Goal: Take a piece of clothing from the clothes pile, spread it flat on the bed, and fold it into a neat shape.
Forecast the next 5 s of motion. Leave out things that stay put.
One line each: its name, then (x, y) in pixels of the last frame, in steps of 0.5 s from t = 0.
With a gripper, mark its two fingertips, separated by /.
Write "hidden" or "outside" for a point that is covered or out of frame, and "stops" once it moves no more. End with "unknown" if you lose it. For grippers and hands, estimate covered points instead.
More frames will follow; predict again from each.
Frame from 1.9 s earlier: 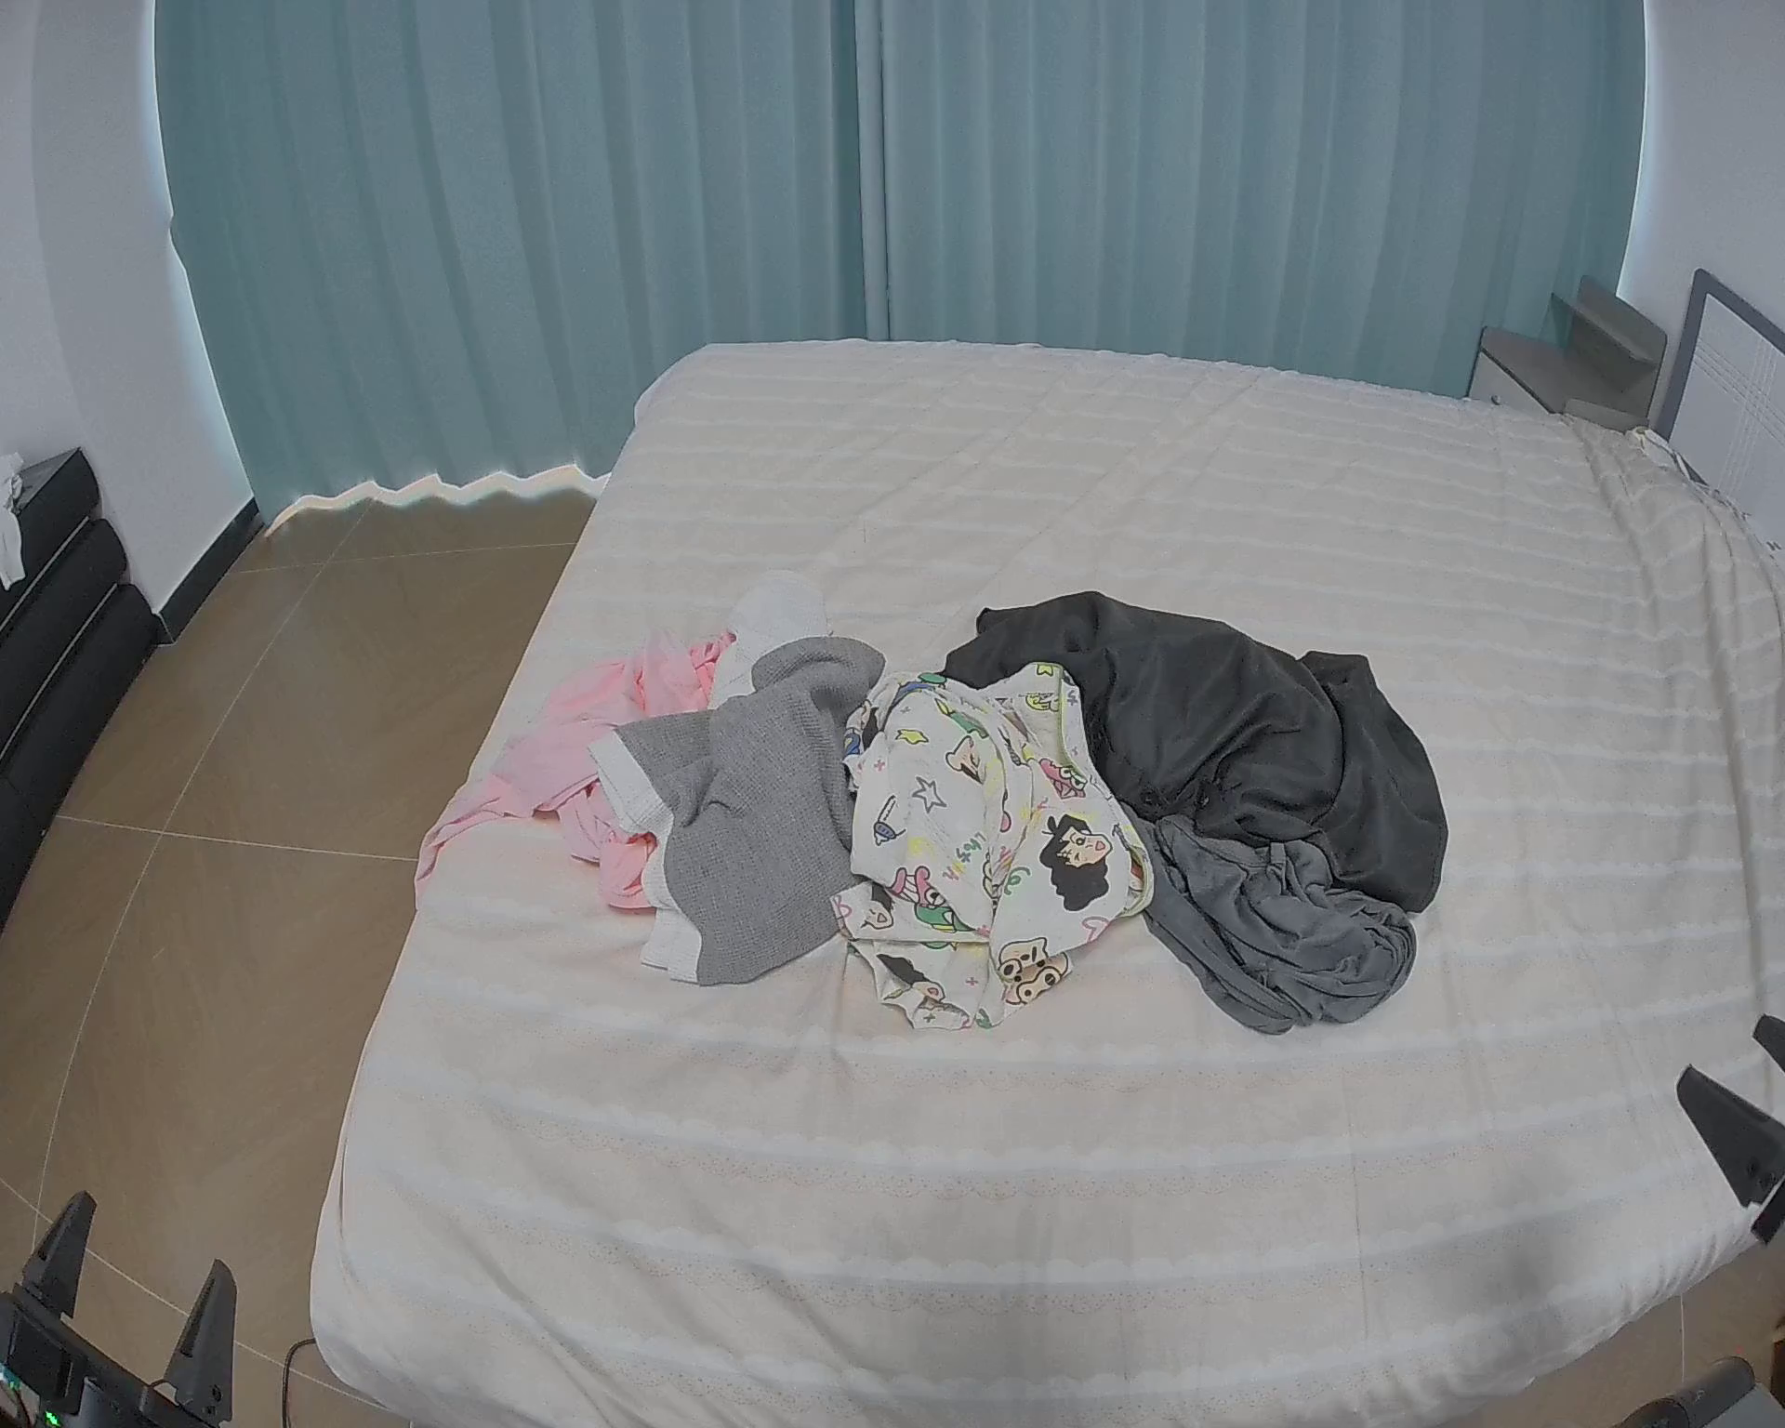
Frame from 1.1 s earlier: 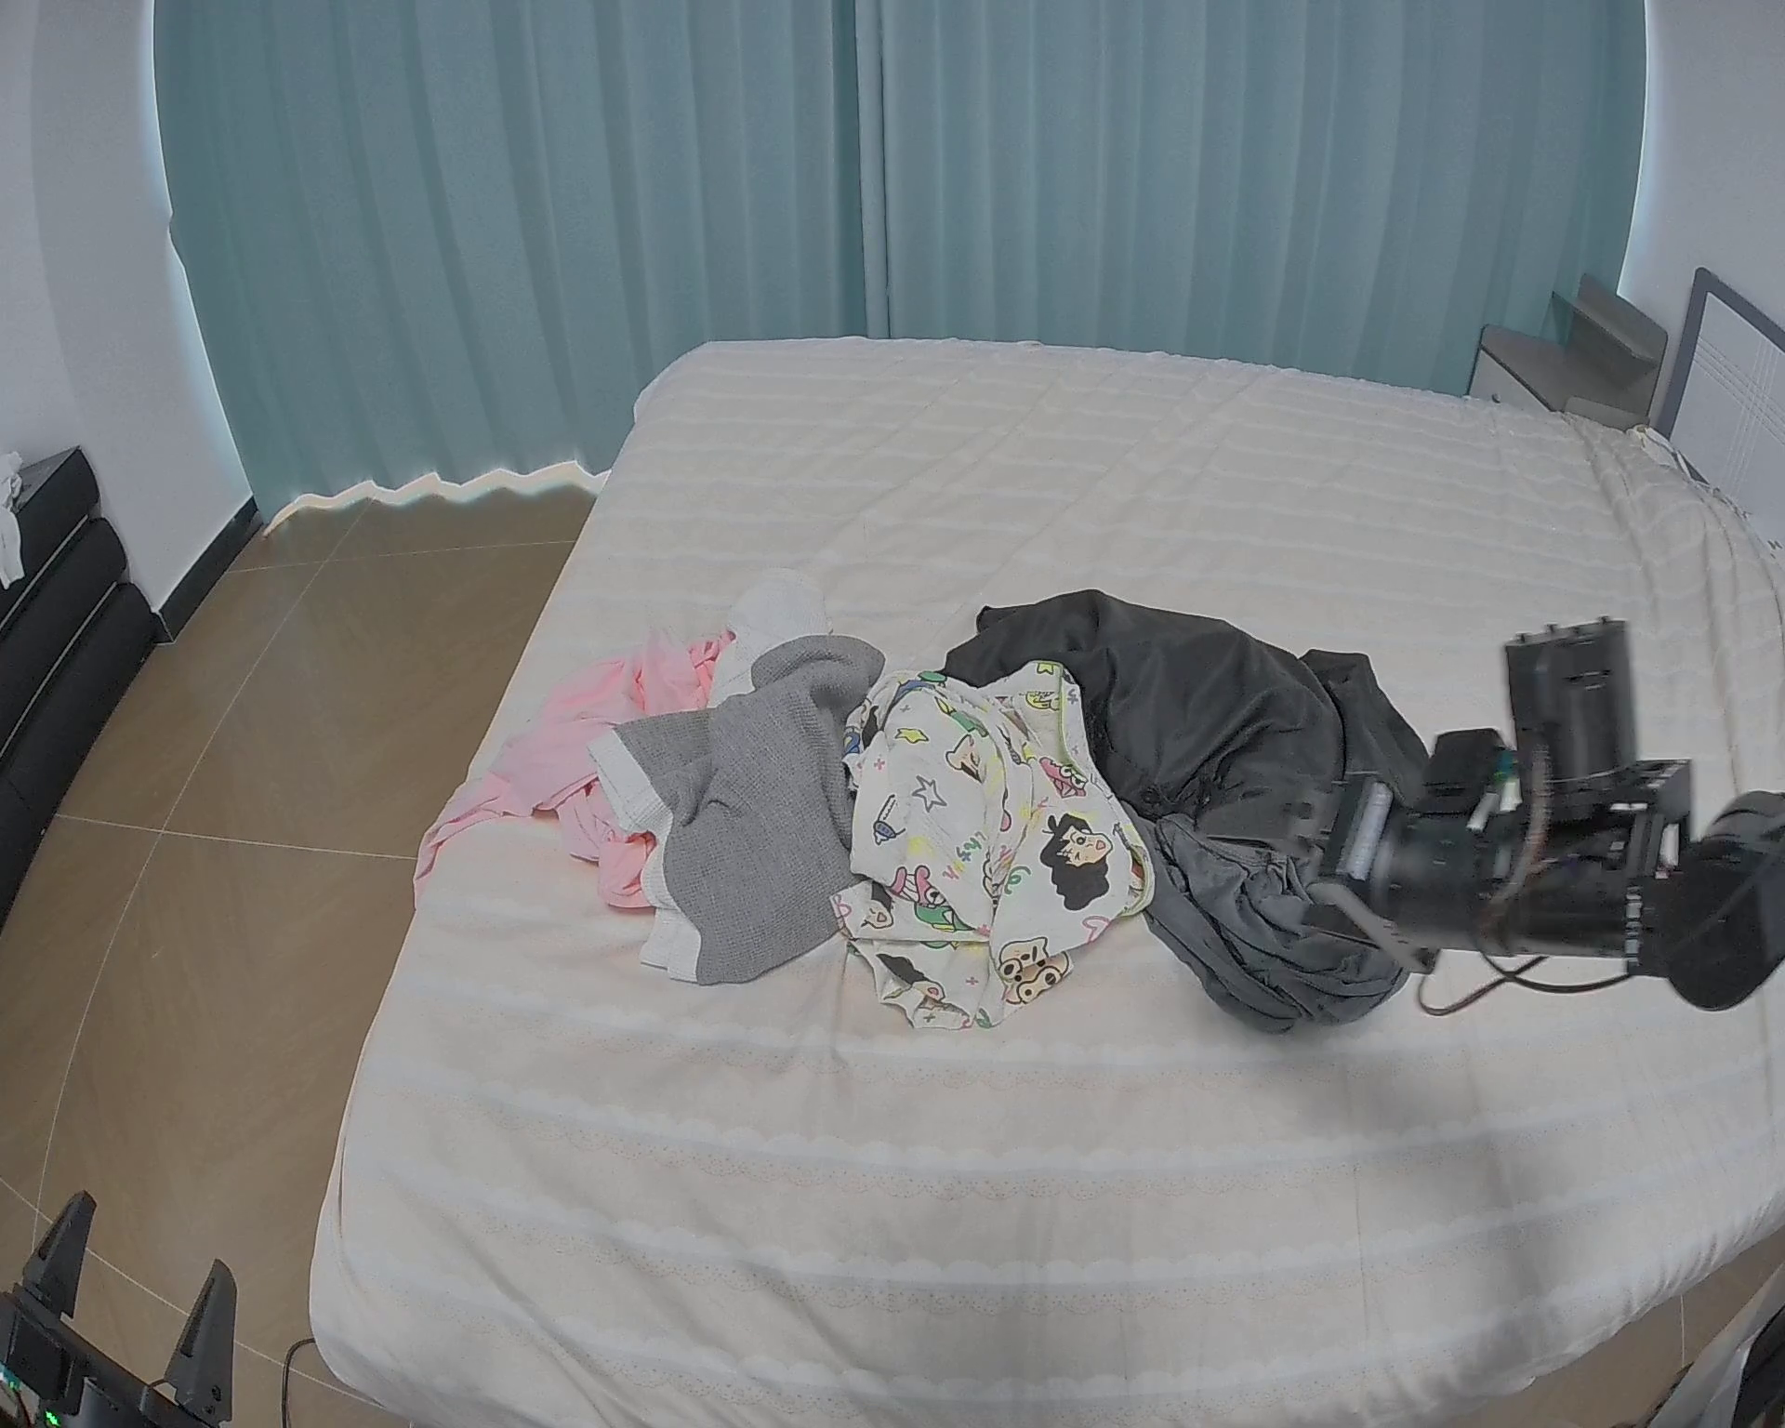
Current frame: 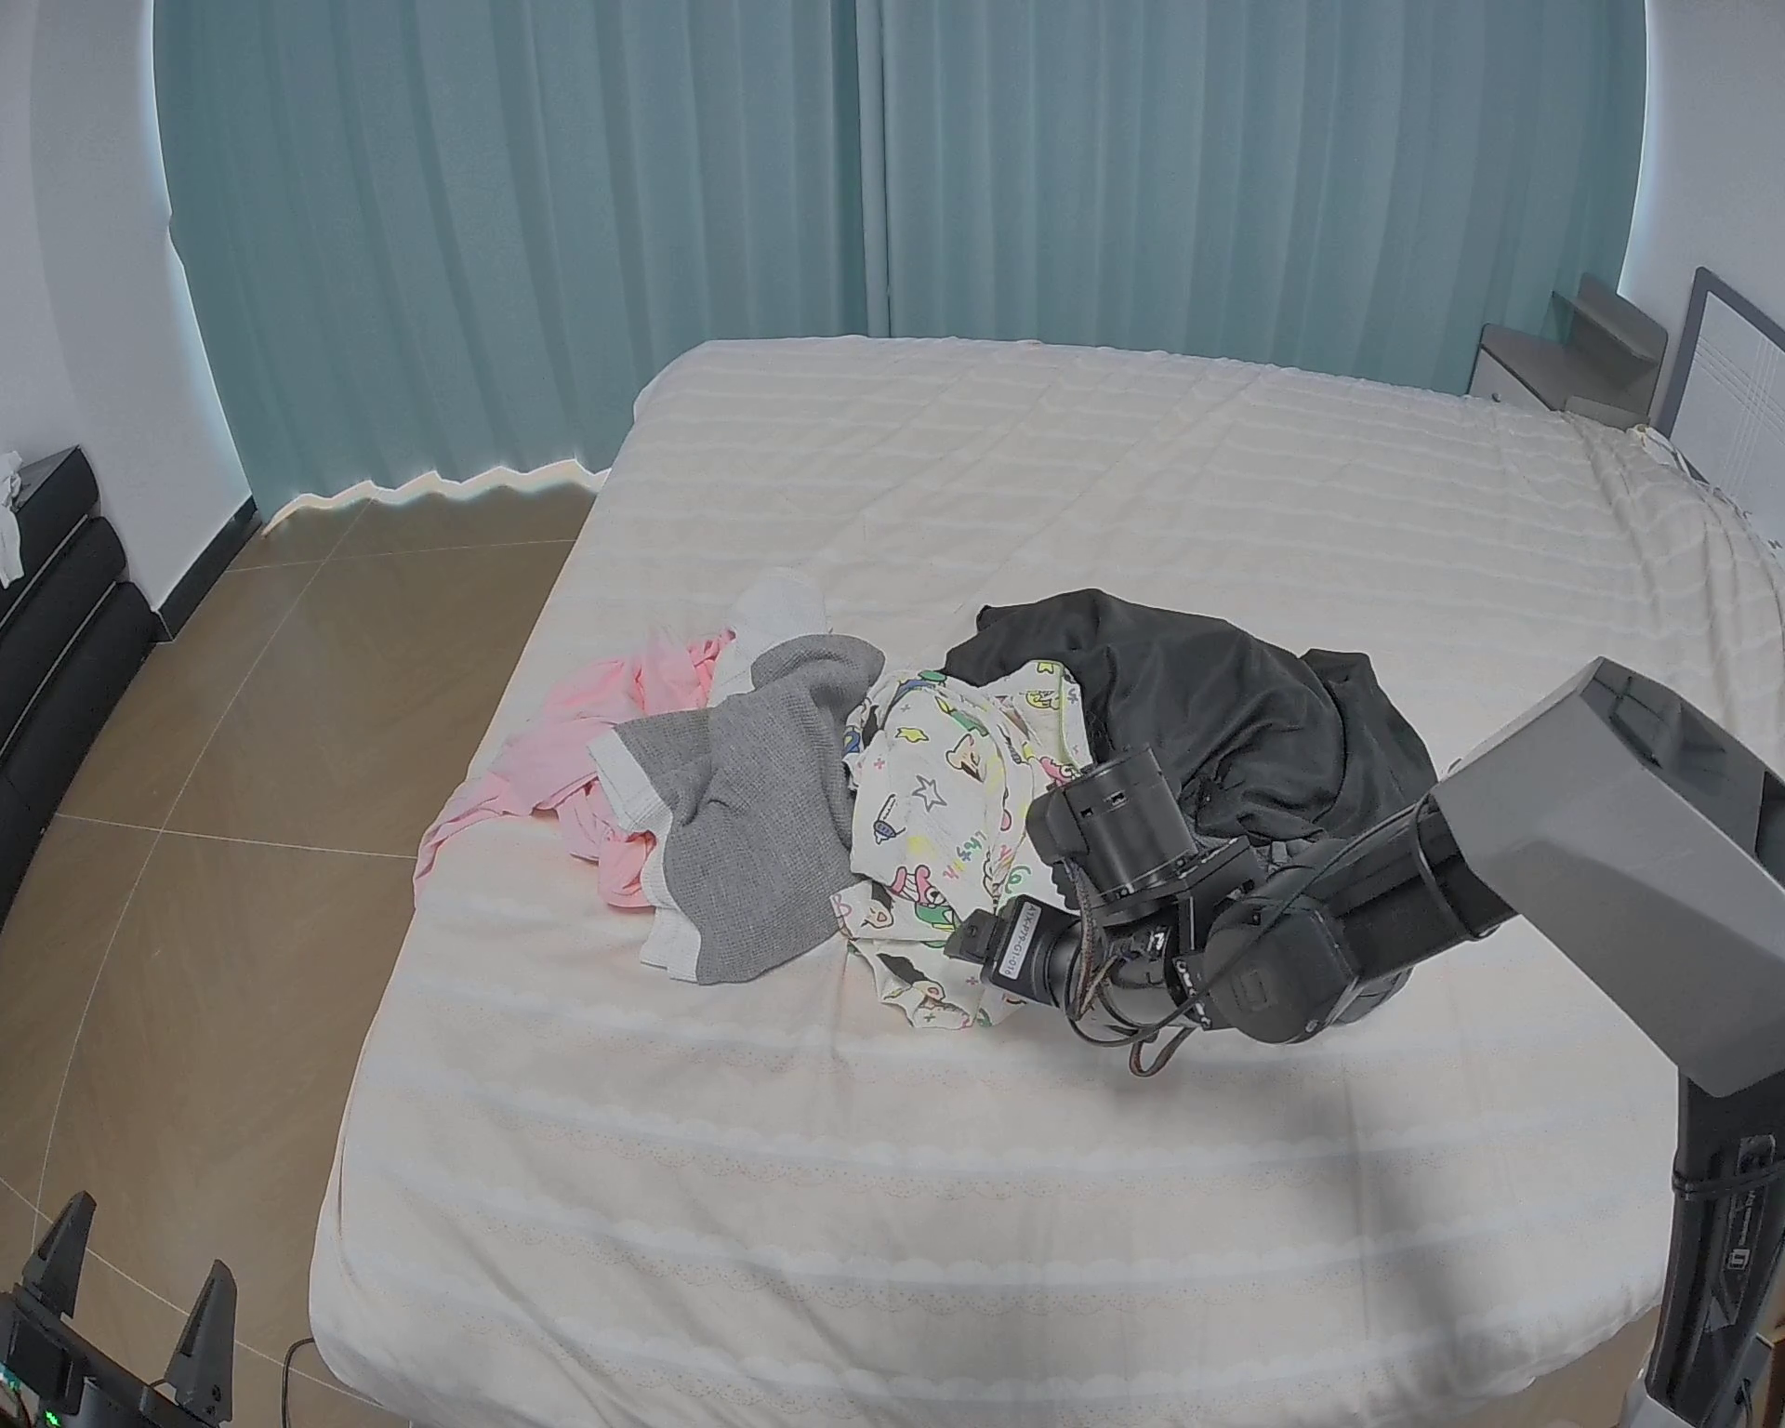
white cartoon-print pajama shirt: (982, 837) (982, 837) (978, 833) (982, 829) (1011, 851) (1022, 883) (1024, 890) (1024, 890) (1019, 883) (1063, 889) (1118, 899)
robot's right gripper: (953, 931)/(1081, 985) (941, 914)/(1031, 942) (1015, 934)/(1020, 935) (1089, 802)/(1094, 804) (1187, 897)/(1193, 899) (1196, 1065)/(1201, 1066) (1115, 1050)/(1226, 1076) (1078, 1027)/(1188, 1046) (1120, 997)/(1125, 998) (1188, 895)/(1192, 895) (1307, 790)/(1310, 789)

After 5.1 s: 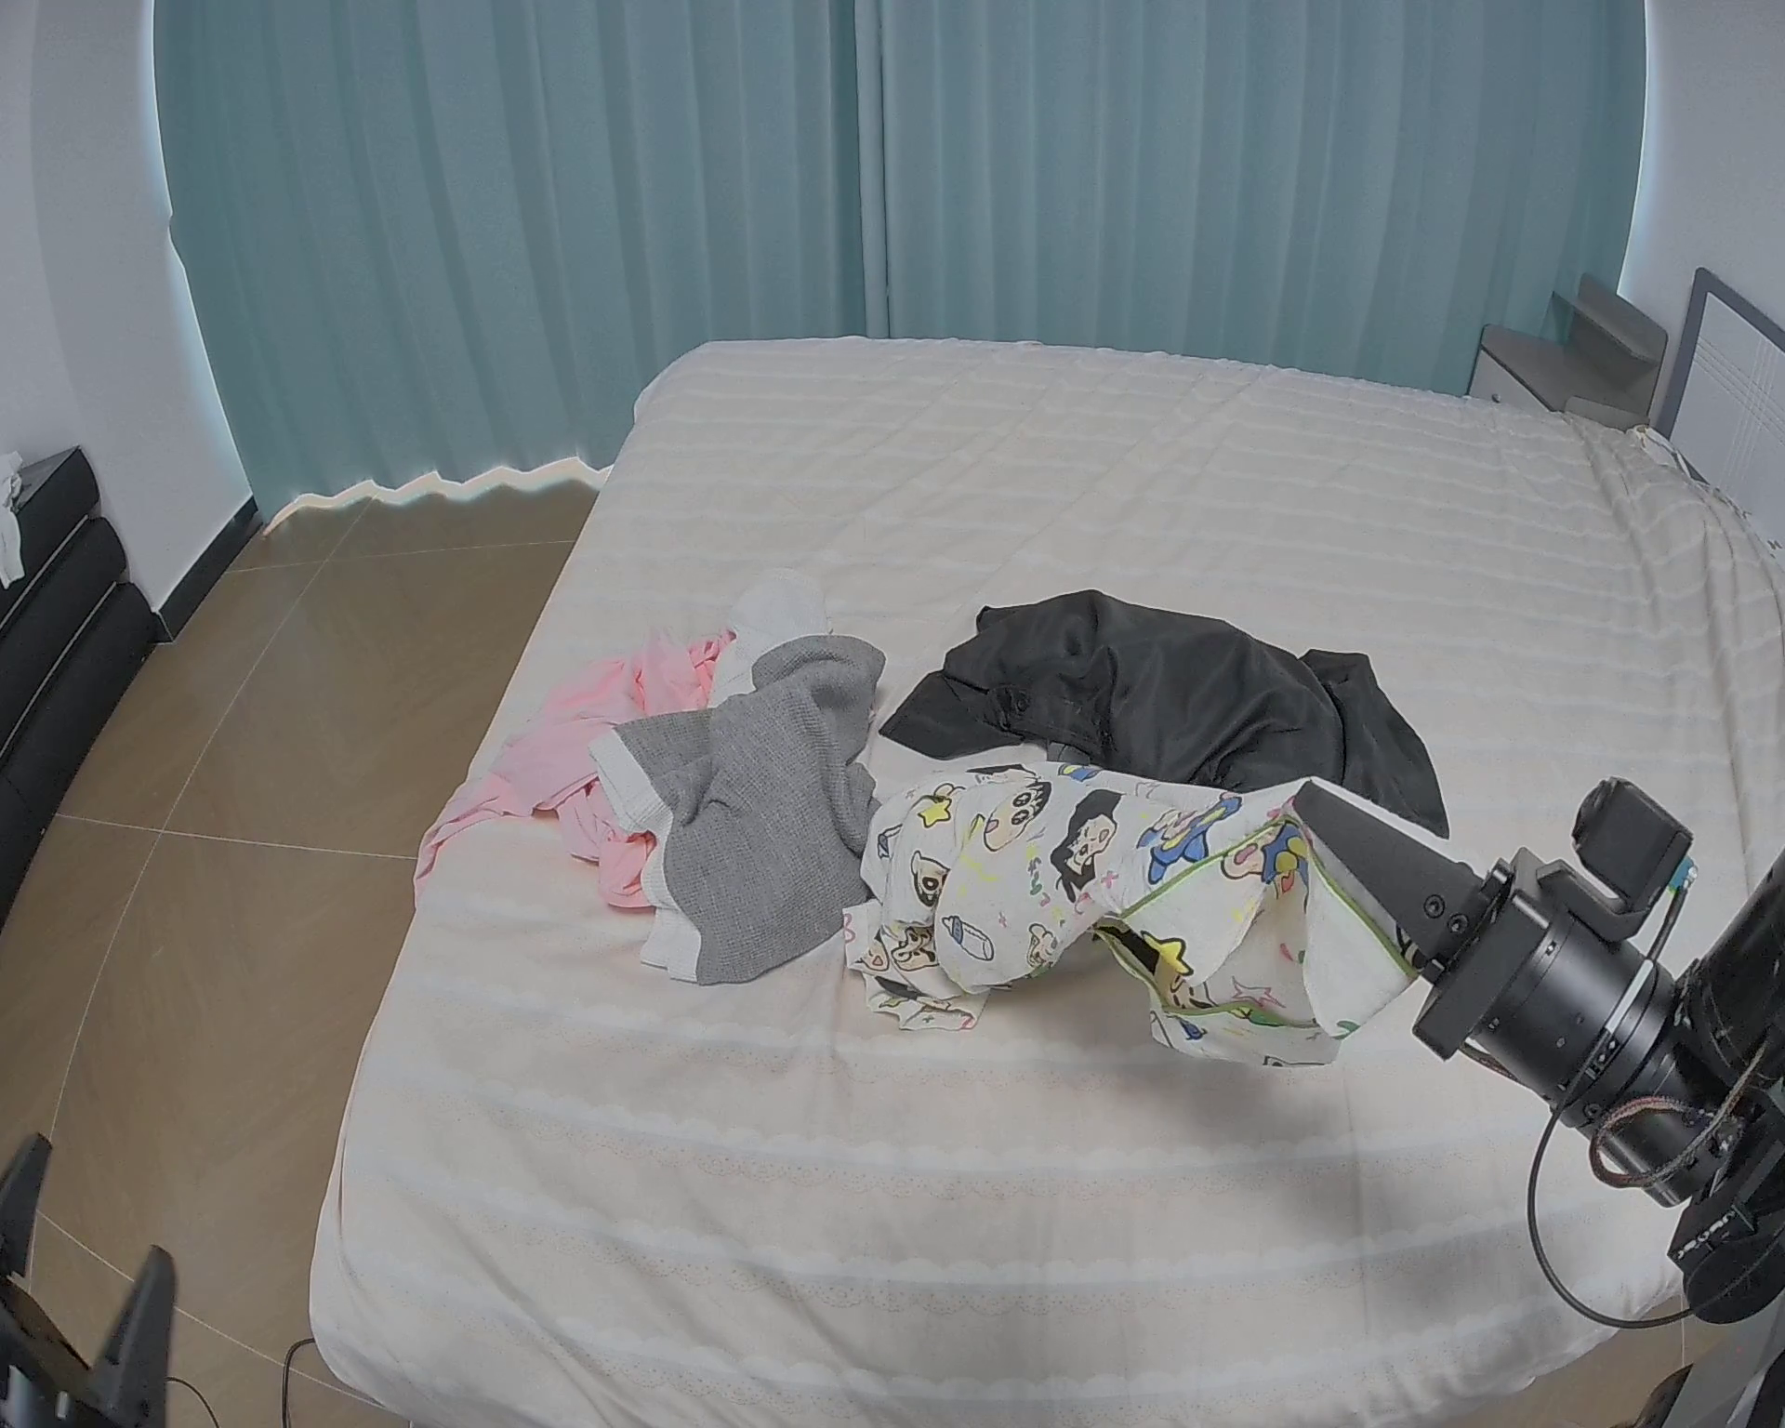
white cartoon-print pajama shirt: (1130, 901) (1171, 879) (1191, 711) (1205, 661) (1189, 659) (1195, 653) (1215, 643) (1236, 634) (1259, 627) (1284, 620) (1307, 644)
robot's left gripper: (44, 1153)/(157, 1263) (127, 1008)/(232, 1189) (525, 951)/(648, 1134) (778, 986)/(934, 1143) (848, 863)/(1058, 959) (787, 682)/(1020, 711) (750, 761)/(967, 815) (726, 842)/(930, 910) (785, 880)/(980, 940) (830, 911)/(1014, 959) (864, 966)/(997, 1002)
robot's right gripper: (1322, 777)/(1325, 777) (1340, 634)/(1342, 635) (1309, 160)/(1312, 166) (1261, 71)/(1264, 78) (1220, 70)/(1223, 77) (1225, 89)/(1229, 96) (1274, 107)/(1277, 114) (1331, 55)/(1334, 62) (1343, 35)/(1345, 42) outside/(1391, 6) (1397, 9)/(1399, 16)

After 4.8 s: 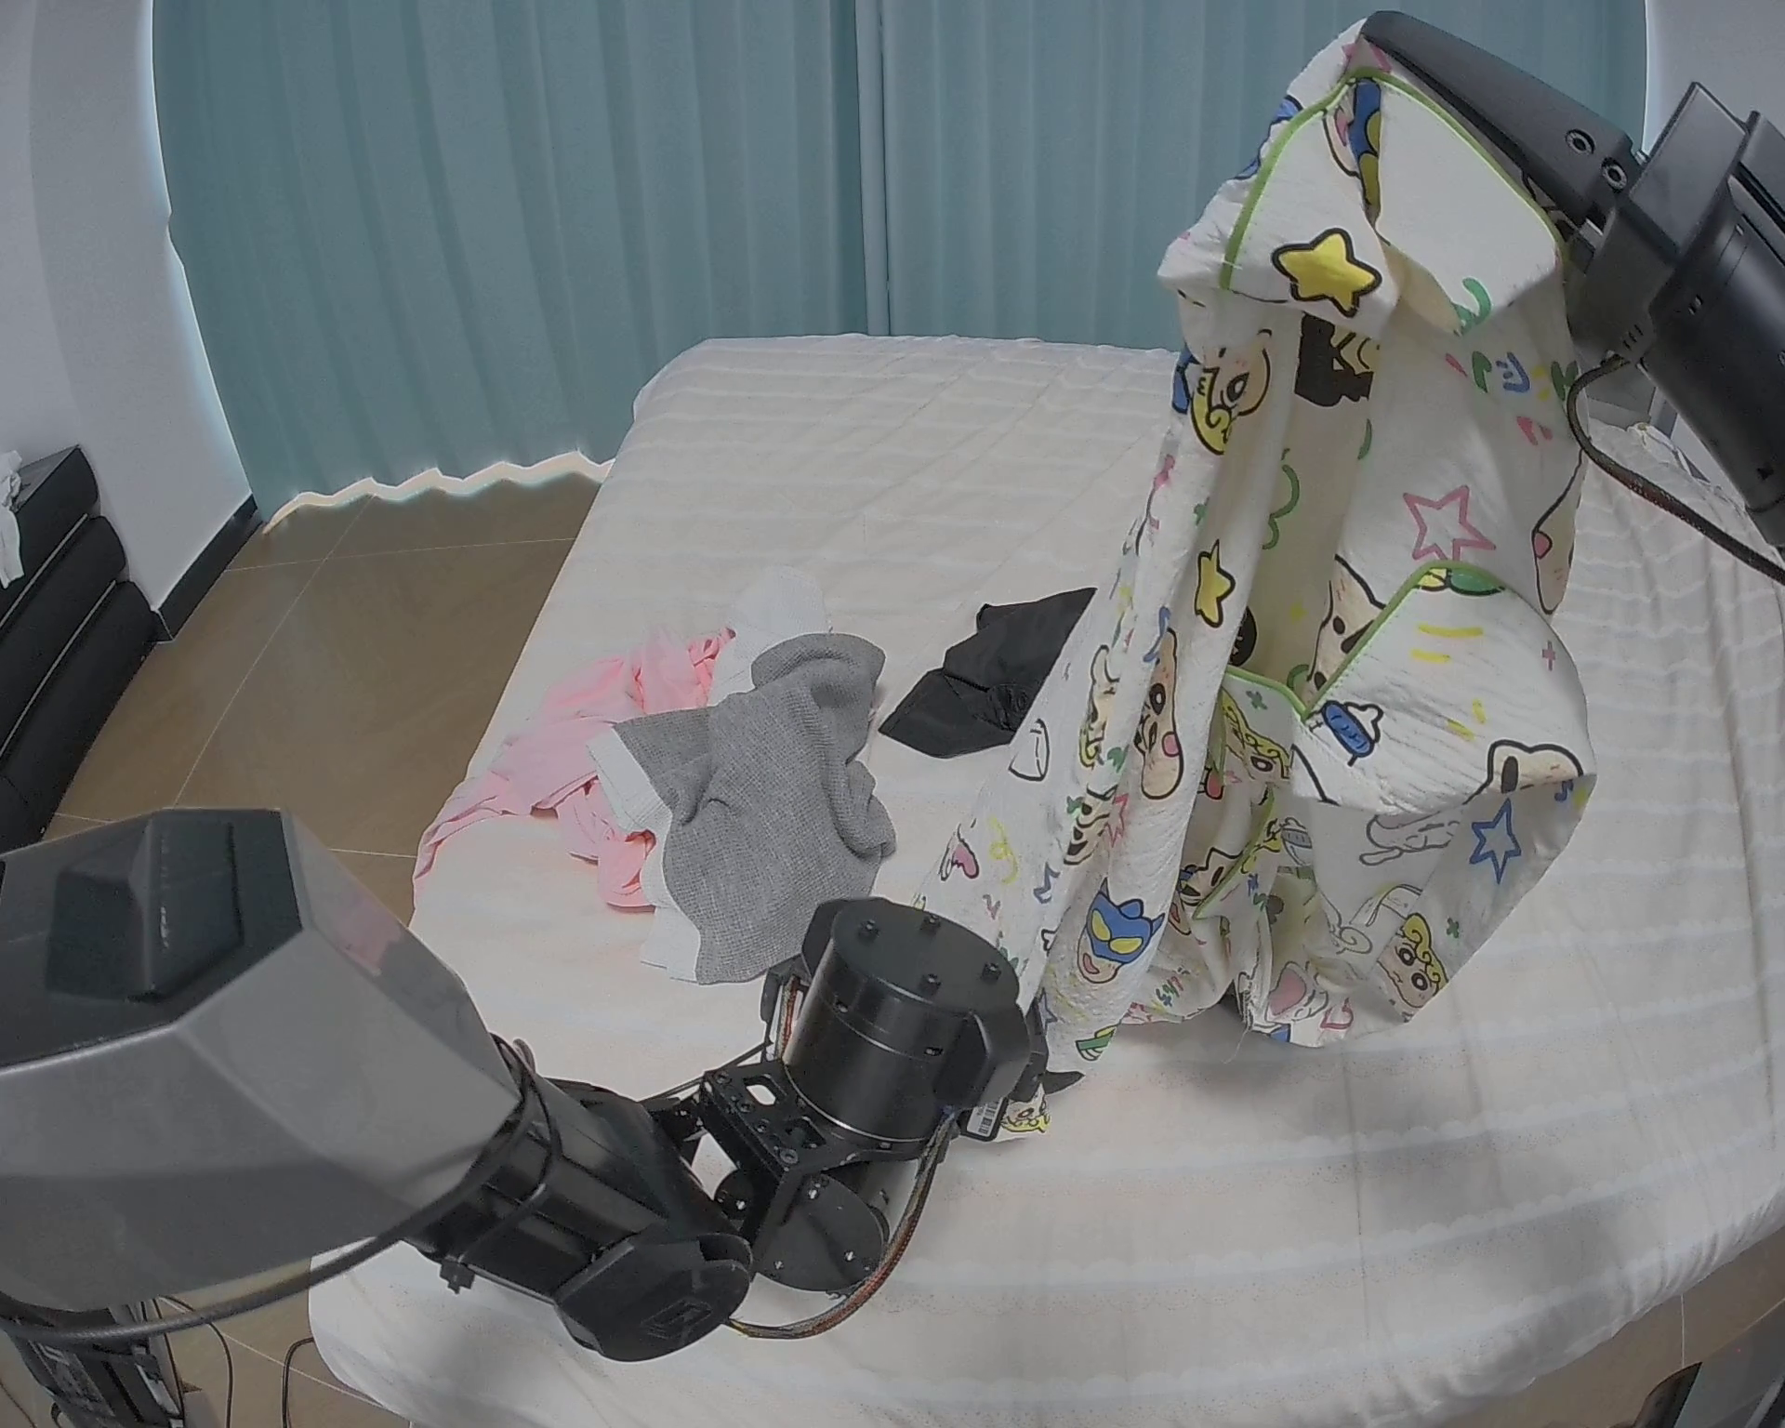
white cartoon-print pajama shirt: (1300, 616) (1319, 685) (1339, 753) (1149, 738) (958, 723) (954, 853) (956, 882) stops
robot's left gripper: (835, 943)/(1013, 993) (928, 994)/(936, 995) (811, 918)/(820, 918) (425, 717)/(432, 715) (204, 527)/(208, 521) (273, 615)/(277, 611) (299, 640)/(304, 637) (303, 639)/(307, 636) (310, 661)/(314, 658) stops
robot's right gripper: outside/(1396, 5) (1420, 28)/(1421, 35) (1525, 198)/(1526, 204) (1622, 537)/(1622, 541) (1733, 420)/(1733, 425) (1704, 494)/(1702, 498) (1712, 491)/(1710, 495) (1725, 485)/(1723, 489) stops

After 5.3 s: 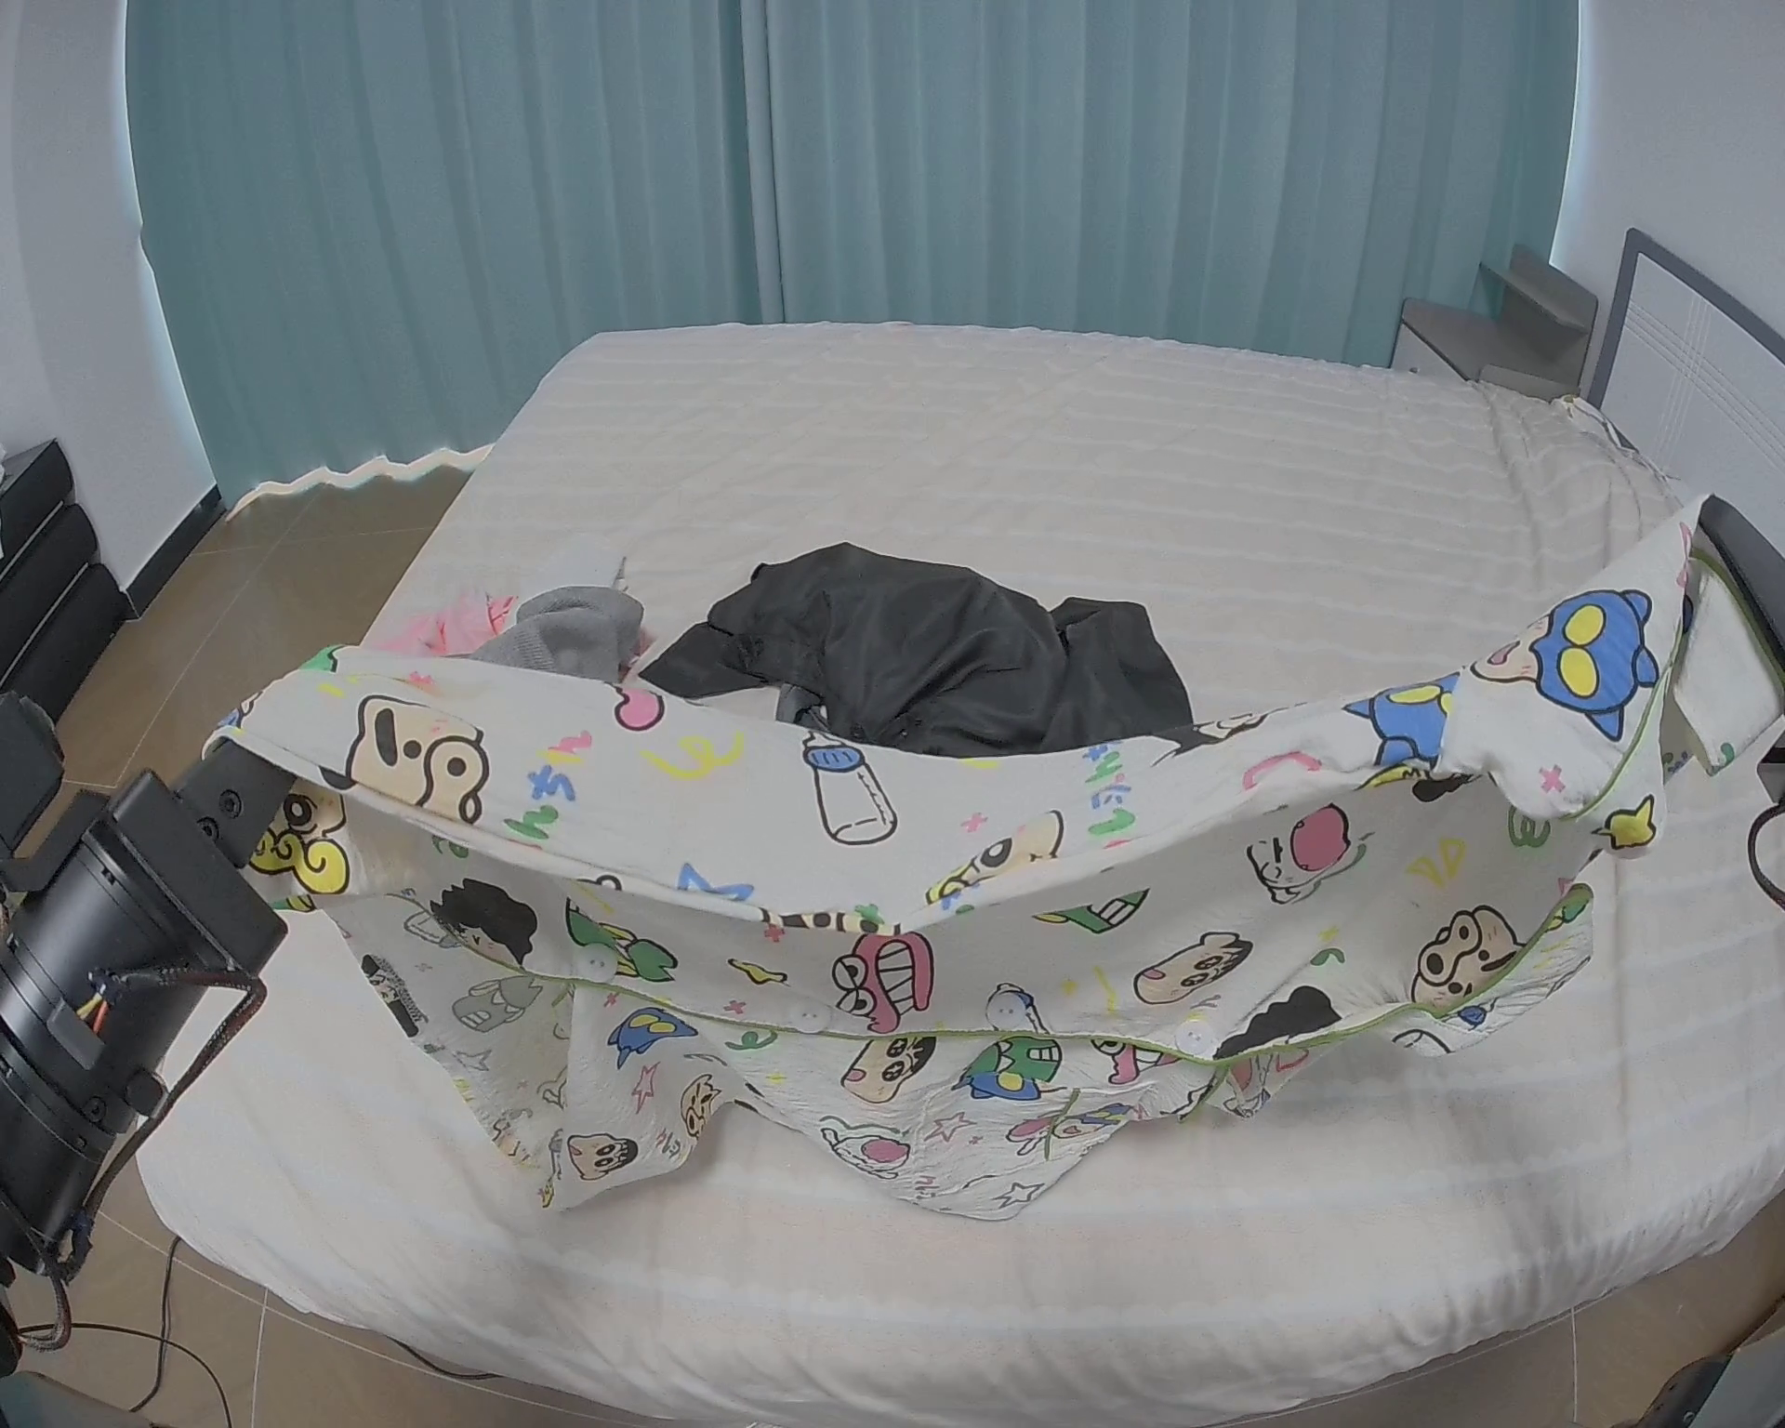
white cartoon-print pajama shirt: (954, 898) (954, 909) (954, 912) (954, 915) (959, 913) (981, 902) (989, 883) (1001, 892) (1001, 881) stops
robot's right gripper: (1728, 488)/(1726, 492) (1723, 497)/(1720, 501) (1722, 498)/(1719, 502) (1721, 500)/(1719, 504) (1726, 496)/(1723, 499) (1756, 477)/(1753, 480) (1775, 468)/(1772, 472) outside outside outside outside

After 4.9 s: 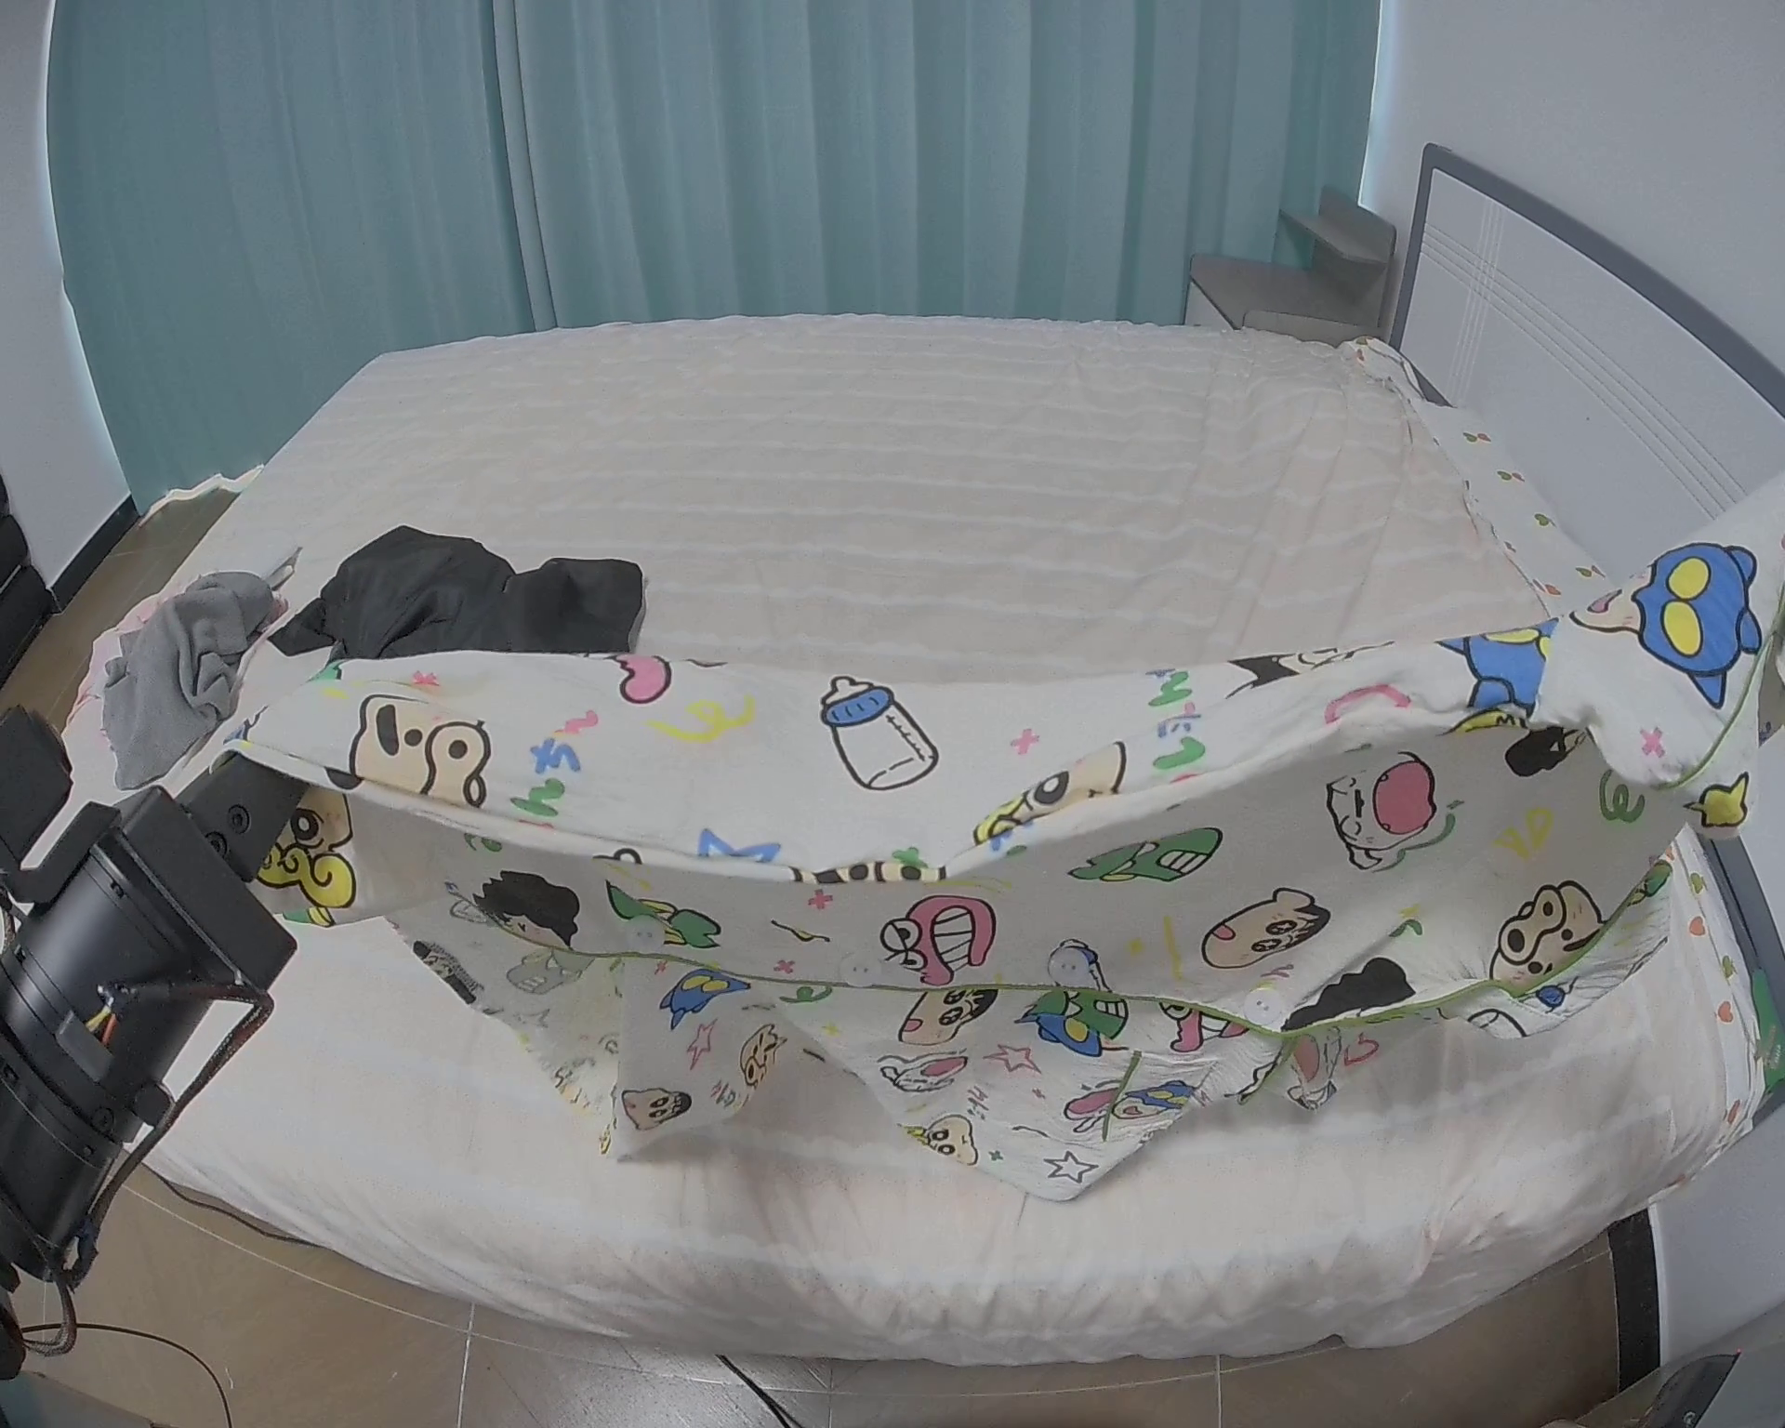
white cartoon-print pajama shirt: (1004, 859) (990, 926) (995, 972) (998, 1018) (1018, 1024) (1038, 996) (1040, 998) (1007, 1021) (989, 1053) (979, 1066) (975, 1067)
robot's left gripper: (318, 679)/(322, 676) (255, 642)/(258, 640) (205, 645)/(206, 644) (299, 788)/(302, 789) (398, 811)/(403, 812) (499, 709)/(505, 707) (579, 716)/(586, 714) (617, 707)/(623, 705) (668, 765)/(674, 764) (597, 798)/(698, 767) (506, 786)/(602, 726)
robot's right gripper: outside outside outside outside (1726, 578)/(1723, 580) (1590, 568)/(1591, 570) (1507, 574)/(1509, 576) (1428, 578)/(1431, 581) (1338, 661)/(1341, 662) (1252, 651)/(1317, 706) (1340, 617)/(1365, 714)

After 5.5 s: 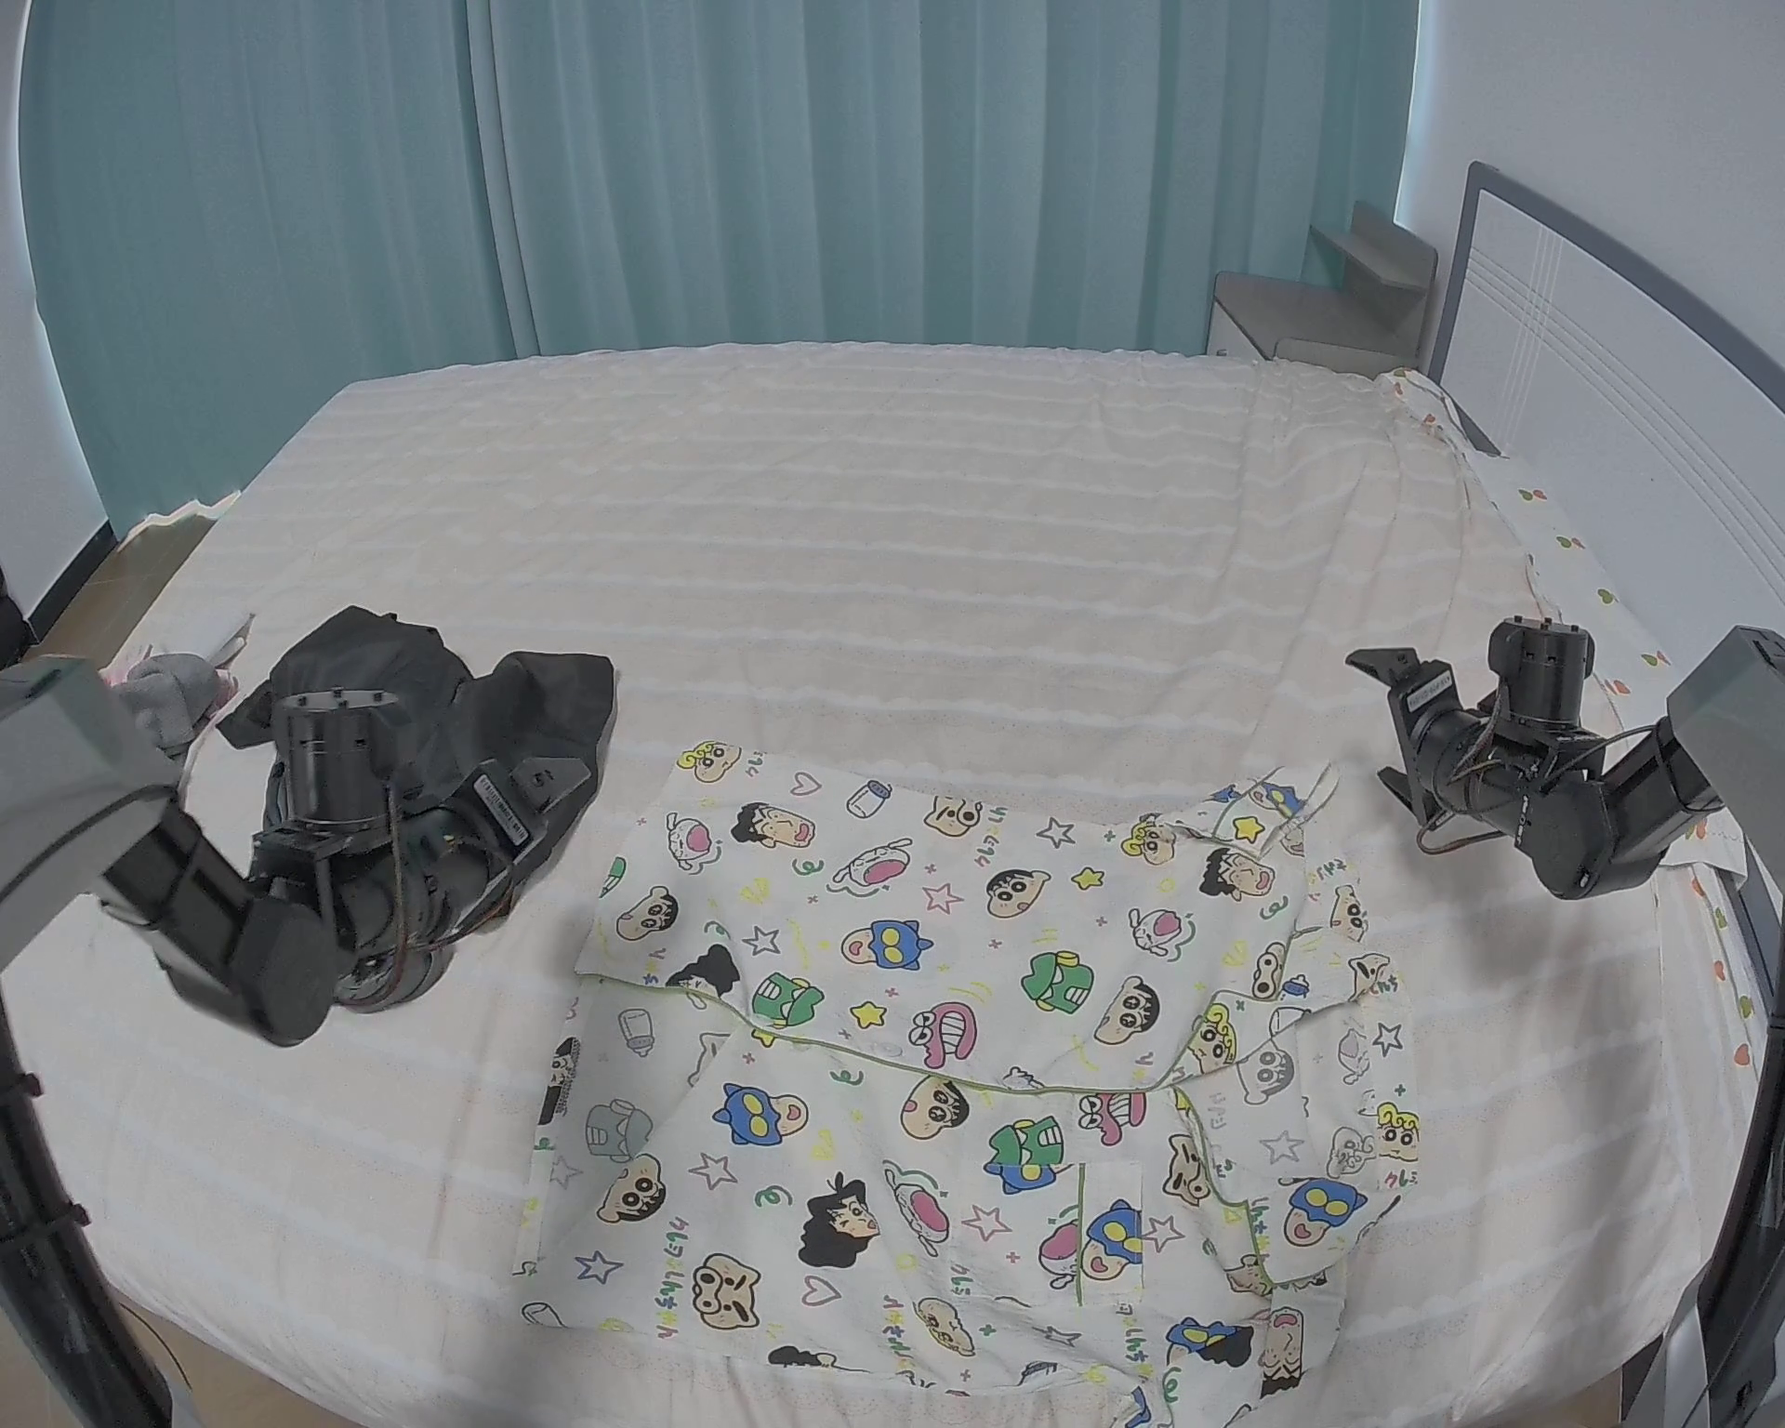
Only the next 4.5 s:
robot's left gripper: (490, 854)/(572, 769) (441, 928)/(493, 816) (420, 914)/(465, 800) (418, 911)/(463, 797) (416, 910)/(461, 796) (410, 902)/(453, 787) (391, 884)/(429, 768) (390, 887)/(426, 771) (399, 896)/(438, 782) (403, 902)/(444, 788)
robot's right gripper: (1352, 654)/(1382, 761) (1253, 774)/(1318, 864) (1191, 763)/(1254, 853) (1187, 622)/(1244, 708) (1215, 585)/(1276, 666) (1321, 744)/(1389, 818) (1410, 966)/(1470, 1011) (1377, 1014)/(1438, 1045) (1360, 1059)/(1399, 1076) (1410, 1048)/(1413, 1049)

